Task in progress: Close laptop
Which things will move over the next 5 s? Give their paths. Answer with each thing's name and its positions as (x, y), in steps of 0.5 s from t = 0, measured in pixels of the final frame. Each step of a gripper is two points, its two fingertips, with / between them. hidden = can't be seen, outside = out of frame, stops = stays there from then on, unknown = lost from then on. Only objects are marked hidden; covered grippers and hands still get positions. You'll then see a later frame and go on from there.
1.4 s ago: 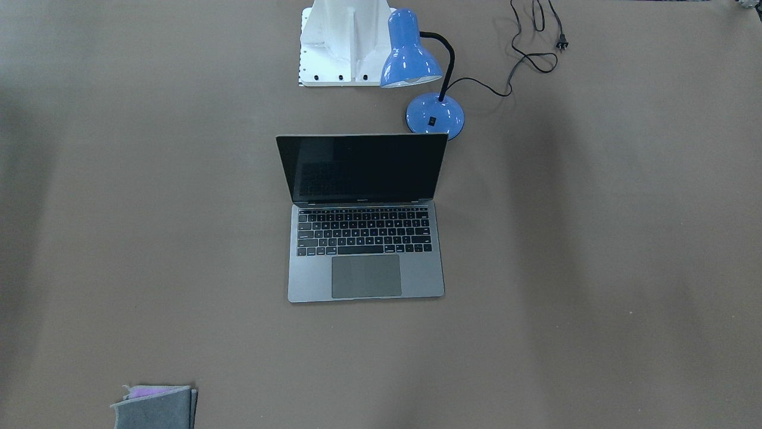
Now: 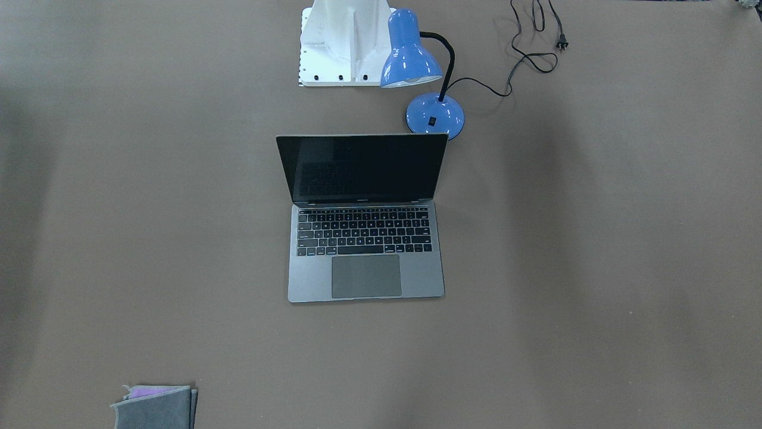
robot's left gripper: outside outside outside outside (744, 219)/(698, 213) (581, 197)/(545, 196) (491, 157)/(471, 154) (447, 123)/(447, 123) (437, 116)/(437, 116) (431, 116)/(431, 116) (424, 117)/(424, 117)
robot's right gripper: outside outside outside outside (46, 216)/outside (167, 175)/(122, 181) (222, 125)/(181, 132) (238, 94)/(215, 101) (249, 90)/(249, 90) (274, 93)/(274, 93) (282, 110)/(282, 110)

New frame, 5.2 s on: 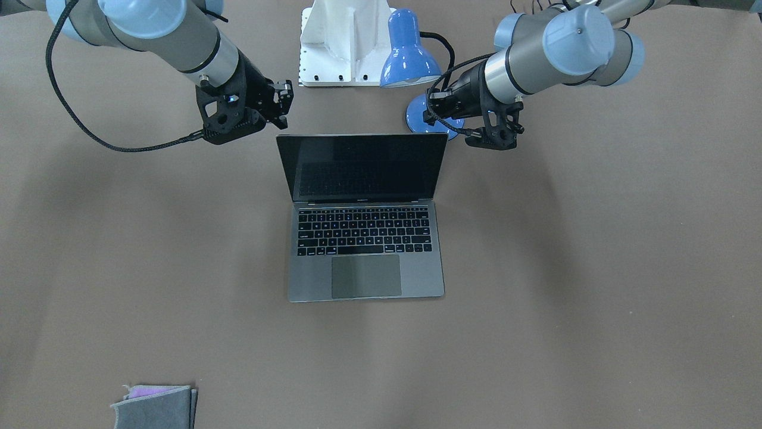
silver laptop: (363, 218) (363, 222) (363, 225) (364, 236) (365, 241) (365, 246) stops
robot's left gripper: (423, 120)/(423, 120) (418, 128)/(418, 128) (416, 137)/(416, 137) (414, 160)/(414, 160) (413, 190)/(413, 190) (413, 227)/(413, 227) (411, 255)/(411, 255) (410, 260)/(410, 260) (409, 261)/(409, 261) (463, 248)/(449, 248) (634, 233)/(597, 229)
robot's right gripper: (286, 124)/(286, 124) (293, 137)/(293, 137) (302, 151)/(302, 151) (300, 174)/(300, 174) (308, 213)/(308, 213) (317, 242)/(317, 242) (317, 262)/(317, 262) (317, 271)/(317, 271) (319, 274)/(319, 274) (269, 271)/(263, 272) (169, 256)/(128, 258)

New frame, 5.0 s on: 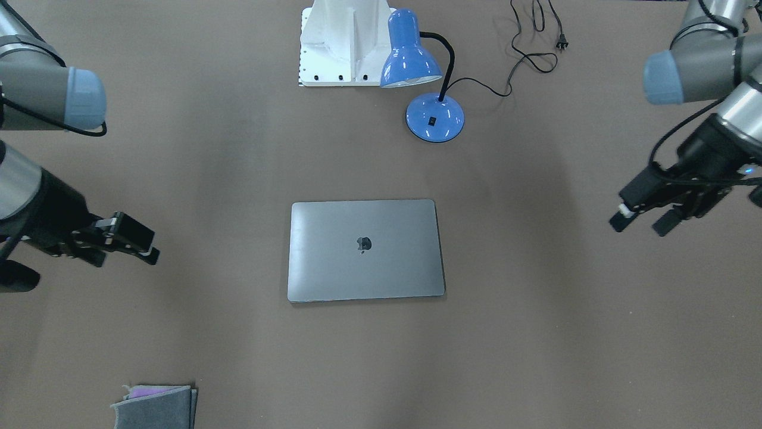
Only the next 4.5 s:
robot's left gripper: (651, 232)/(613, 227) outside/(727, 193) outside outside outside outside outside outside stops
robot's right gripper: (155, 257)/(111, 259) outside outside outside outside outside stops

